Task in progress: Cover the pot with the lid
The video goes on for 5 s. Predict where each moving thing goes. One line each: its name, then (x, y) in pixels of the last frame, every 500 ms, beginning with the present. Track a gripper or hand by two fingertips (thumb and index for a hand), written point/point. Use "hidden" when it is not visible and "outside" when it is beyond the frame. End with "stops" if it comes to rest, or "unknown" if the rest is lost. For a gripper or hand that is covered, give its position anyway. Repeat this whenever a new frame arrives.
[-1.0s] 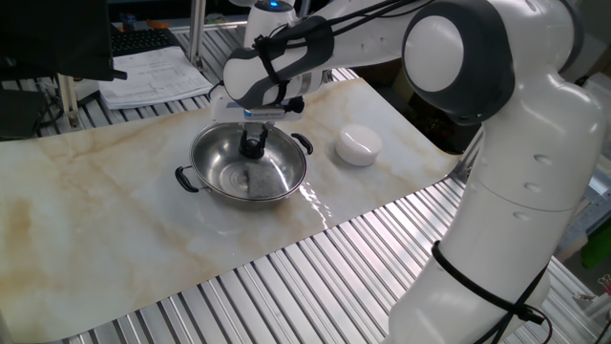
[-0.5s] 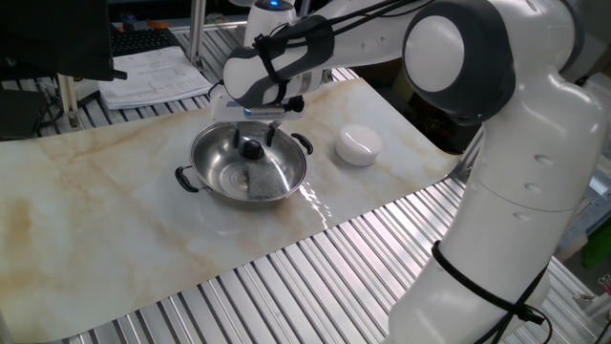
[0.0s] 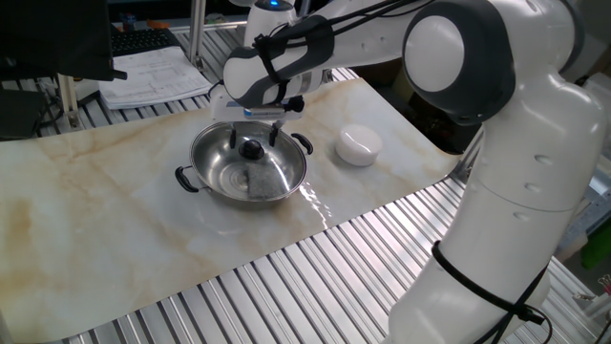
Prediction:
gripper: (268, 144)/(234, 146) (269, 137)/(235, 138) (276, 122)/(242, 124) (279, 123)/(244, 128) (286, 121)/(251, 129) (293, 123)/(259, 131) (294, 124)/(260, 132) (294, 123)/(260, 131) (294, 123)/(260, 131) (294, 123)/(260, 131) (282, 130)/(282, 130)

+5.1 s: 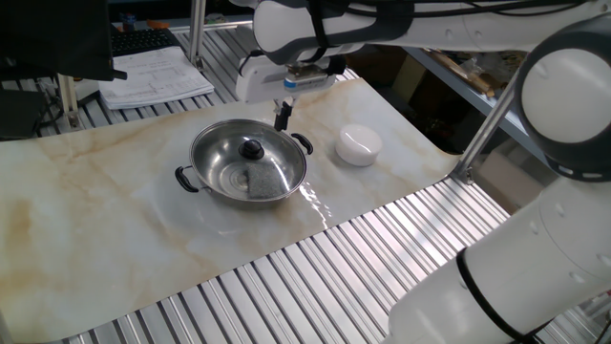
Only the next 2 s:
human hand: outside outside outside (115, 26)/(125, 25) (124, 37)/(136, 40)

